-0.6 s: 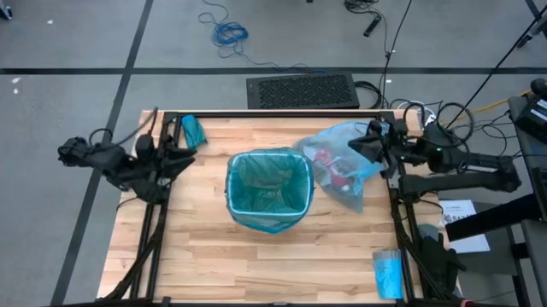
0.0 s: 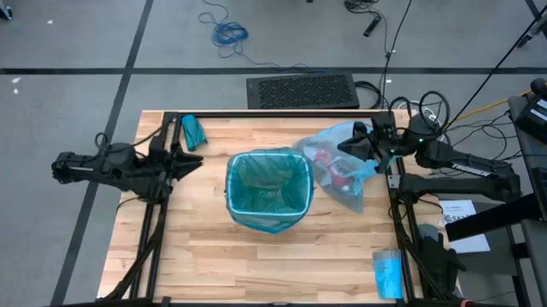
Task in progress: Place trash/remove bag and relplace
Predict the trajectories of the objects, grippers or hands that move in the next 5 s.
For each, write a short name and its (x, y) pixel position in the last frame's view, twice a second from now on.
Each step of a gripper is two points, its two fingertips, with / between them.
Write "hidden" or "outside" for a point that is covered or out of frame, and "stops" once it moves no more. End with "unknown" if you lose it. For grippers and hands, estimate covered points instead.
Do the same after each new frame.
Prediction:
robot's left gripper: (208, 161)/(207, 165) (209, 161)/(208, 165) (206, 162)/(206, 167) (205, 168)/(205, 172) (216, 176)/(216, 180) (215, 174)/(215, 179) (215, 172)/(215, 177) (214, 166)/(215, 171) stops
robot's right gripper: (337, 146)/(337, 146) (335, 156)/(335, 156) (338, 161)/(338, 161) (332, 172)/(332, 172) (333, 176)/(333, 176) (340, 175)/(340, 175) (349, 173)/(349, 173) (346, 175)/(346, 175) stops

